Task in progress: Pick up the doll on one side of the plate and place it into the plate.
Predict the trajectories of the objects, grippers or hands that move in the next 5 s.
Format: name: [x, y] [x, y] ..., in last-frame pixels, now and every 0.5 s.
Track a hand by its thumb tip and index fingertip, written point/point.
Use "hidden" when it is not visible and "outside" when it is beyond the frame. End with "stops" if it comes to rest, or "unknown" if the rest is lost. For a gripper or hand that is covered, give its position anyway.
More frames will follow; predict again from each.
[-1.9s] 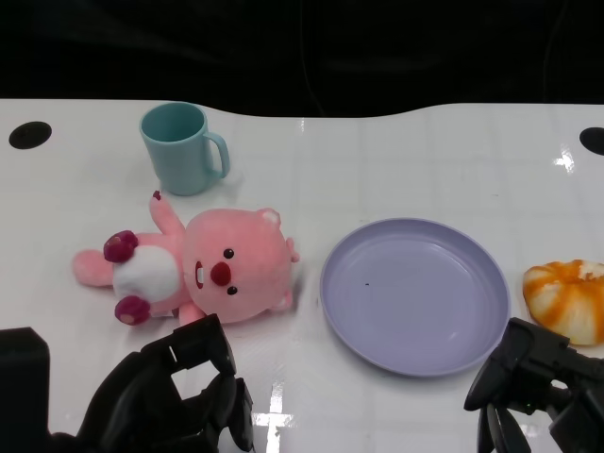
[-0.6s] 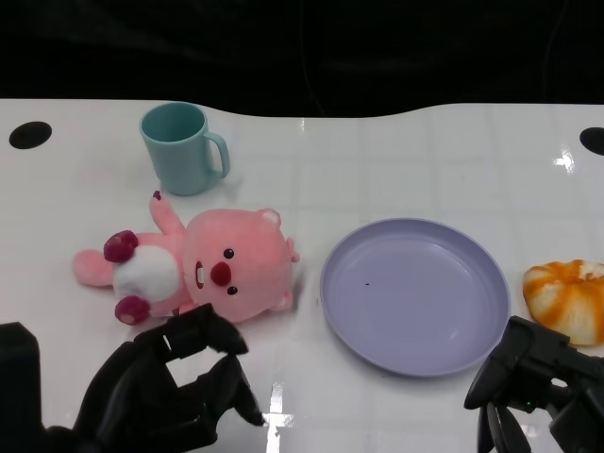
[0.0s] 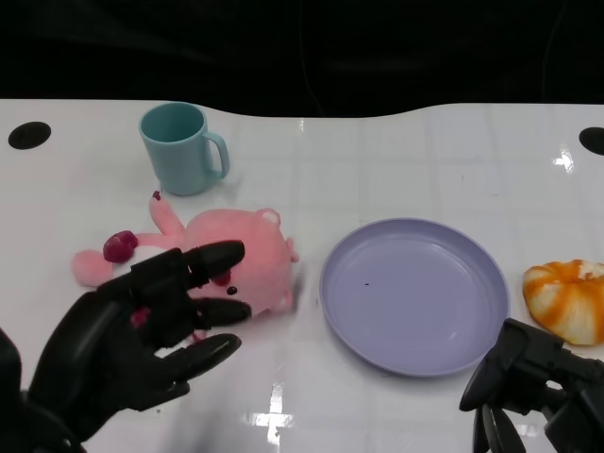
pink plush doll: [196, 267] [196, 267] [196, 267] [196, 267] [196, 267] [195, 263] [194, 264] [198, 271] [200, 273] [221, 252] [264, 240]
left black robot hand: [240, 341]/[243, 249] [219, 322]/[230, 198] [201, 314]/[219, 179] [185, 314]/[198, 188] [178, 312]/[190, 209] [175, 305]/[184, 228] [175, 302]/[185, 237] [173, 308]/[191, 236] [172, 312]/[191, 229] [191, 296]/[207, 201] [234, 285]/[248, 184]
right black robot hand: [479, 451]/[462, 409] [477, 448]/[462, 402] [480, 446]/[467, 399] [486, 449]/[473, 401] [486, 451]/[474, 403] [486, 451]/[472, 405] [485, 451]/[471, 405] [481, 451]/[469, 402] [477, 450]/[464, 401] [481, 451]/[470, 402] [483, 451]/[472, 407]

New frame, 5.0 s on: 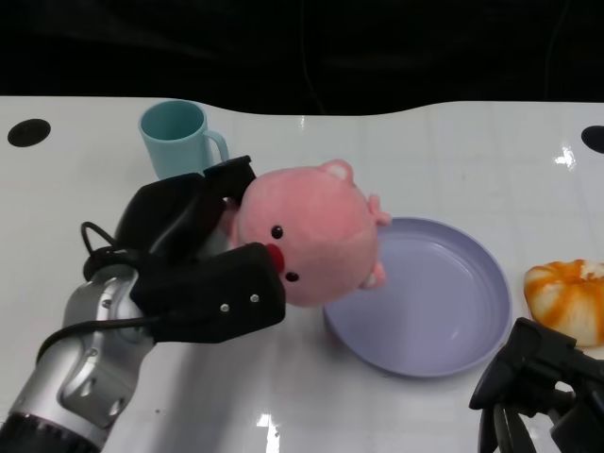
pink plush doll: [264, 240] [349, 241] [404, 235] [402, 252] [400, 268] [398, 276] stops
left black robot hand: [234, 285]/[248, 184] [318, 286]/[331, 187] [373, 279]/[385, 184] [366, 282]/[390, 179] [359, 284]/[395, 173] [348, 287]/[388, 162] [331, 293]/[359, 163] [306, 322]/[317, 212] [277, 364]/[274, 286] [261, 412]/[248, 340] [253, 439]/[237, 361]
right black robot hand: [483, 451]/[472, 407] [481, 451]/[466, 423] [477, 451]/[462, 424] [477, 451]/[462, 421] [477, 451]/[462, 417] [478, 451]/[464, 413] [478, 451]/[464, 411] [478, 451]/[464, 411] [478, 451]/[464, 411] [479, 451]/[465, 412] [484, 451]/[470, 412]

